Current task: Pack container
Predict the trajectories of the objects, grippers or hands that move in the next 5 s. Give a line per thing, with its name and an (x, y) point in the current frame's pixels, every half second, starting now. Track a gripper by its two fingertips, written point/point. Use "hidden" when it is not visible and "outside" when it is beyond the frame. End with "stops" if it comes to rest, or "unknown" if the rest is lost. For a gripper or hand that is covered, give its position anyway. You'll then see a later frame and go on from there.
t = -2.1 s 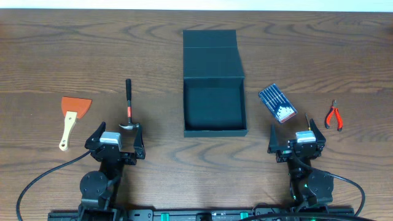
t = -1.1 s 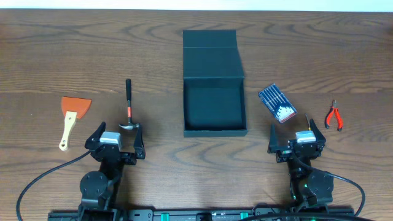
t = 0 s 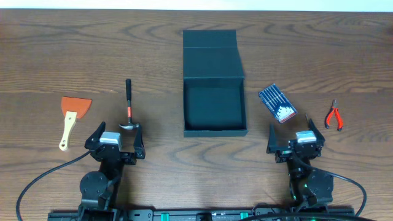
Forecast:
blue precision screwdriver set case: (278, 103) (278, 103) (278, 103) (278, 103) (278, 103) (278, 103) (278, 103) (278, 103) (279, 103) (282, 100) (283, 86)
robot's left gripper: (106, 121)/(139, 126) (103, 128)/(136, 129) (99, 126)/(134, 125) (99, 128)/(134, 128) (97, 129)/(132, 127) (95, 128)/(130, 126) stops
robot's right gripper: (270, 125)/(304, 121) (280, 123)/(314, 122) (275, 125)/(311, 121) (281, 102)/(314, 95) (271, 101)/(295, 89) (267, 107)/(288, 95) (266, 109)/(287, 97) (266, 110)/(287, 98) (272, 108)/(285, 100) stops

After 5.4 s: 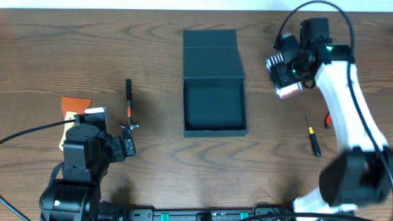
blue precision screwdriver set case: (284, 76) (232, 93) (217, 107) (217, 113) stops
robot's right gripper: (270, 77)/(286, 70) (216, 104)/(224, 86) (213, 117)/(216, 102) (214, 128)/(219, 106) (209, 101)/(222, 77) (282, 68)/(318, 63) (300, 126)/(337, 125) (295, 135)/(325, 131) (296, 140)/(324, 137) (294, 140)/(321, 137) (292, 144)/(318, 141)

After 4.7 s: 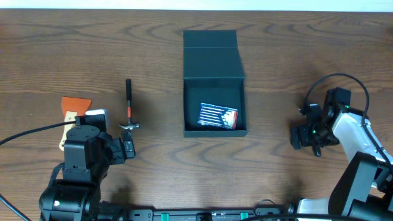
black and yellow screwdriver: (313, 136) (313, 136) (313, 136) (313, 136) (313, 136) (313, 132) (304, 110) (260, 81) (211, 93) (211, 111) (211, 121)
robot's right gripper: (292, 144)/(317, 141) (298, 144)/(322, 142) (301, 144)/(324, 144) (304, 142)/(318, 142) (310, 141)/(313, 141) (310, 141)/(310, 141) (308, 119)/(308, 120) (248, 74)/(248, 73) (215, 97)/(215, 97) (216, 116)/(216, 114) (217, 129)/(220, 109)

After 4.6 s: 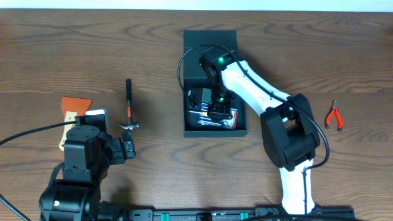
black and yellow screwdriver: (212, 115) (211, 122) (210, 128) stops
robot's right gripper: (215, 122)/(216, 111) (217, 128)/(222, 105) (233, 76)/(256, 56) (327, 46)/(367, 49) (335, 94)/(367, 106) (312, 121)/(340, 131) (308, 117)/(335, 124) (309, 117)/(337, 124) (309, 116)/(336, 122) (309, 116)/(333, 122) (317, 117)/(326, 119)

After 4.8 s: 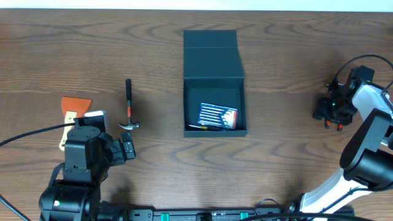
red-handled pliers: (333, 117) (332, 114) (328, 112) (313, 87) (284, 74) (238, 86) (210, 98) (209, 103) stops
robot's left gripper: (94, 134)/(129, 131) (94, 134)/(129, 131) (95, 134)/(129, 131) (95, 134)/(129, 131) (95, 134)/(130, 131) (95, 134)/(130, 131) (95, 134)/(130, 131) (95, 134)/(130, 131) (92, 136)/(125, 125) (96, 127)/(124, 106) (117, 123)/(140, 103)
robot's right gripper: (314, 116)/(330, 120) (319, 117)/(324, 119) (318, 118)/(318, 118) (297, 111)/(297, 111) (270, 70)/(270, 70) (219, 90)/(219, 90) (214, 107)/(214, 106) (212, 113)/(214, 102) (207, 79)/(219, 50) (302, 25)/(339, 20) (291, 45)/(321, 46)

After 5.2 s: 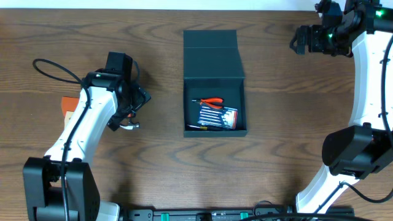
small claw hammer: (129, 106) (129, 106) (129, 106) (129, 106) (129, 106) (129, 106) (131, 104) (133, 103) (136, 102) (136, 102) (140, 95)
robot's left gripper: (119, 118)/(142, 100) (119, 131)/(140, 112) (121, 133)/(142, 114) (118, 132)/(138, 112) (119, 135)/(139, 115) (122, 131)/(135, 119) (126, 127)/(132, 121) (129, 124)/(133, 120) (129, 123)/(133, 120) (127, 124)/(130, 122) (122, 114)/(125, 113)

